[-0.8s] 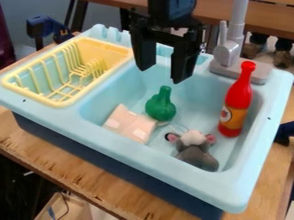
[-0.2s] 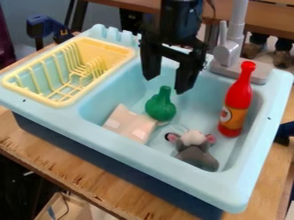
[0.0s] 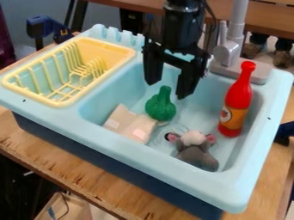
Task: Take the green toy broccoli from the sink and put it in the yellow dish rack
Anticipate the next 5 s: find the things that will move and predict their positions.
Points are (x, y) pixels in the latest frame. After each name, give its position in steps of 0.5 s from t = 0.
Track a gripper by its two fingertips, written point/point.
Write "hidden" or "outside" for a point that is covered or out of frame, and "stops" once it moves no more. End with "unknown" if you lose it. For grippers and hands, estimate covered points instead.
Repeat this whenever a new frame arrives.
green toy broccoli: (161, 105) (161, 105) (156, 104) (153, 71) (132, 44) (84, 27) (73, 43) (73, 50) (75, 49) stops
black robot gripper: (153, 83)/(183, 97) (151, 90)/(179, 105) (150, 94)/(164, 101) (144, 62)/(159, 67) (122, 35)/(137, 39) (75, 17)/(89, 22) (65, 34)/(78, 39) (64, 42)/(77, 47) (67, 41)/(79, 45) (69, 40)/(83, 44) (68, 36)/(87, 39)

